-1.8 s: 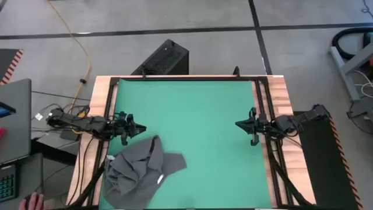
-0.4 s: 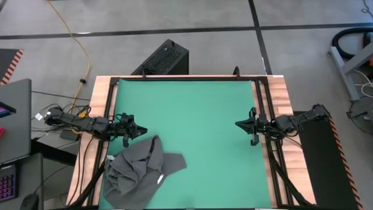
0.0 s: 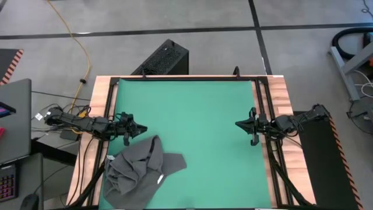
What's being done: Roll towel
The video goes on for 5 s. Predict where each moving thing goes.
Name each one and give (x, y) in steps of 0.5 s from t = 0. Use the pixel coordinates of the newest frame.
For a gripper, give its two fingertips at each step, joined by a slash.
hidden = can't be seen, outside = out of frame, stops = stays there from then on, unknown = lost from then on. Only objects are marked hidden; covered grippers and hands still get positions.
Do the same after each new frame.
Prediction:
robot's left gripper: (147, 128)/(147, 129) (145, 117)/(145, 118) (138, 111)/(137, 113) (156, 139)/(157, 141) (138, 136)/(138, 138) (128, 142)/(127, 145) (121, 150)/(120, 153) stops
robot's right gripper: (235, 123)/(235, 122) (235, 122)/(235, 121) (240, 115)/(240, 114) (239, 123)/(239, 122) (199, 157)/(198, 150) (164, 177)/(162, 167) (161, 178)/(164, 169) (162, 181)/(165, 174) (158, 171)/(162, 164) (160, 174)/(163, 167) (159, 171)/(163, 164)

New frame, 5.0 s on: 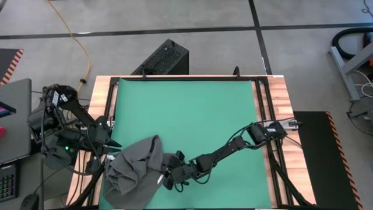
grey towel: (140, 172) (139, 172) (138, 172) (138, 172) (167, 158) (186, 150) (186, 150) (186, 149) (186, 149) (184, 139) (182, 121)
robot's left gripper: (122, 148)/(121, 151) (122, 148)/(121, 151) (122, 148)/(121, 150) (122, 151)/(122, 154) (132, 148)/(132, 151) (157, 141)/(158, 150) (178, 126)/(177, 134) (178, 111)/(177, 118) (179, 115)/(178, 120) (174, 120)/(174, 120) (150, 93)/(150, 93)
robot's right gripper: (159, 171)/(163, 164) (158, 171)/(162, 164) (159, 175)/(162, 169) (159, 167)/(159, 167) (177, 127)/(178, 127) (202, 133)/(202, 133) (213, 146)/(213, 145) (214, 149)/(214, 149) (212, 147)/(212, 147) (212, 141)/(213, 141) (210, 117)/(210, 117)

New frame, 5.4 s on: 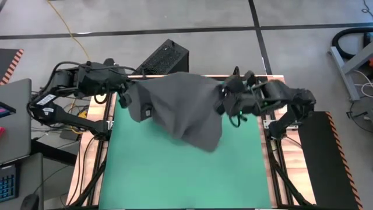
grey towel: (180, 107) (185, 102) (189, 112) (192, 138) (191, 135) (185, 130) (181, 127) (180, 128) stops
robot's left gripper: (137, 78)/(137, 78) (140, 80)/(140, 80) (163, 118)/(163, 118) (159, 118)/(159, 118) (155, 128)/(155, 128) (145, 118)/(145, 118) (148, 124)/(148, 124) (144, 119)/(144, 119) stops
robot's right gripper: (220, 84)/(220, 84) (222, 75)/(223, 75) (227, 78)/(227, 77) (217, 81)/(217, 81) (198, 89)/(199, 87) (192, 77)/(196, 70) (193, 73)/(198, 64) (190, 138)/(189, 128) (180, 176)/(180, 167) (180, 184)/(183, 175) (183, 180)/(183, 179)

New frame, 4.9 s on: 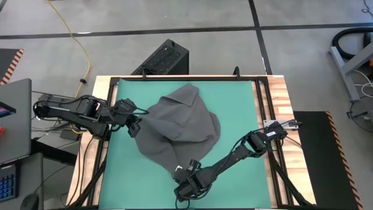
grey towel: (180, 130) (178, 132) (171, 148) (160, 116) (172, 66) (172, 107) (173, 109) (174, 83) (178, 60) (184, 75) (180, 123)
robot's left gripper: (142, 119)/(142, 119) (142, 131)/(142, 131) (145, 142)/(145, 142) (122, 63)/(122, 63) (134, 34)/(134, 34) (147, 102)/(147, 102) (138, 156)/(138, 156) (146, 89)/(146, 89) (129, 11)/(129, 11) (149, 73)/(149, 73) (146, 135)/(146, 135)
robot's right gripper: (182, 180)/(183, 177) (205, 170)/(205, 169) (211, 152)/(211, 152) (225, 67)/(225, 67) (229, 25)/(229, 25) (217, 106)/(218, 105) (204, 165)/(205, 165) (215, 80)/(215, 80) outside (229, 61)/(229, 61) (204, 152)/(204, 151)

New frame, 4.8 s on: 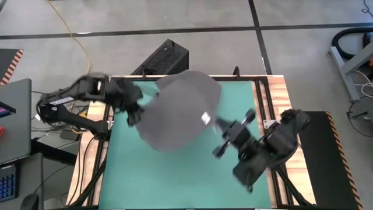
grey towel: (181, 111) (180, 142) (177, 137) (176, 130) (178, 124) (181, 104) (184, 58) (182, 60) (183, 114) (186, 132) (185, 134)
robot's left gripper: (145, 111)/(145, 111) (143, 163)/(143, 163) (140, 173)/(140, 173) (142, 125)/(142, 125) (147, 121)/(147, 121) (153, 92)/(153, 92) (141, 5)/(141, 5) (145, 43)/(145, 43) (147, 121)/(147, 121) (147, 154)/(147, 154) (136, 167)/(135, 174)
robot's right gripper: (213, 118)/(213, 118) (210, 178)/(210, 178) (212, 172)/(212, 171) (198, 117)/(198, 117) (205, 106)/(205, 106) (220, 70)/(220, 70) outside (246, 37)/(247, 36) (218, 133)/(219, 133) (209, 167)/(210, 167) (210, 172)/(211, 172)

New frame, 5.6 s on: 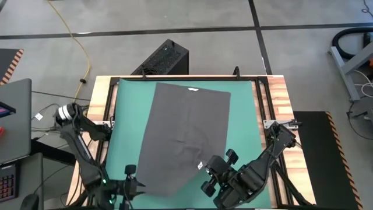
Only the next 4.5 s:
grey towel: (184, 136) (183, 132) (183, 128) (182, 124) (182, 123) (182, 123) (182, 123) (183, 123) (184, 122) (185, 121)
robot's left gripper: (147, 188)/(146, 193) (147, 182)/(147, 183) (159, 189)/(159, 190) (156, 187)/(156, 187) (152, 182)/(152, 182) (156, 179)/(155, 184) (160, 170)/(158, 176) (157, 169)/(156, 172) (157, 163)/(157, 163) (146, 148)/(146, 148)
robot's right gripper: (206, 165)/(206, 165) (201, 151)/(201, 151) (195, 132)/(196, 132) (195, 107)/(196, 107) (196, 102)/(197, 102) (196, 102)/(197, 102) (196, 102)/(197, 102) (196, 102)/(196, 102) (196, 107)/(196, 107) (197, 136)/(197, 136)

